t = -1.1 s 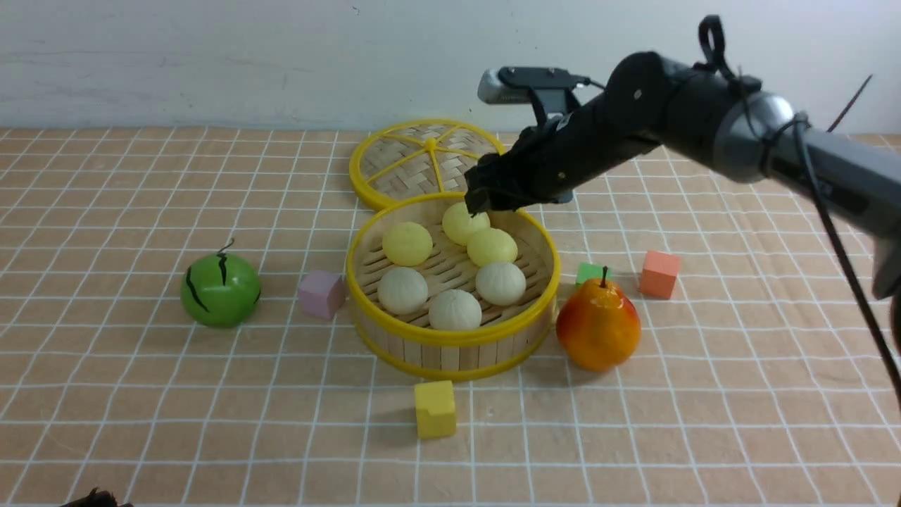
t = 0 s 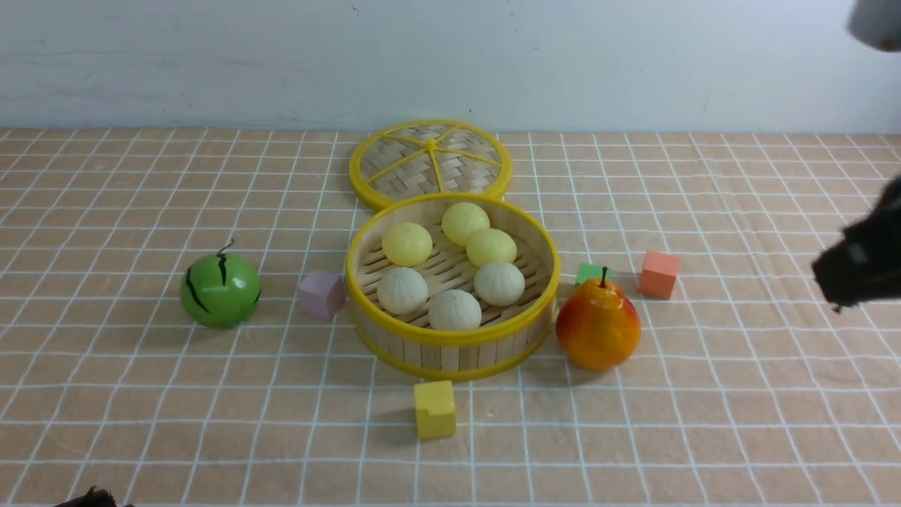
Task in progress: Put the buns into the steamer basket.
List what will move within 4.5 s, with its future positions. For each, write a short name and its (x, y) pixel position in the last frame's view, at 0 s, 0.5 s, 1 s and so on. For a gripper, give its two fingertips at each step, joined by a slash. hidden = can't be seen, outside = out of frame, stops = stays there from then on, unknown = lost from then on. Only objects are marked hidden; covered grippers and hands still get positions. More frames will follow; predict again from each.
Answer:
robot's left gripper: outside outside outside outside outside (89, 499)/outside outside outside stops
robot's right gripper: (823, 269)/(825, 268) outside outside outside stops

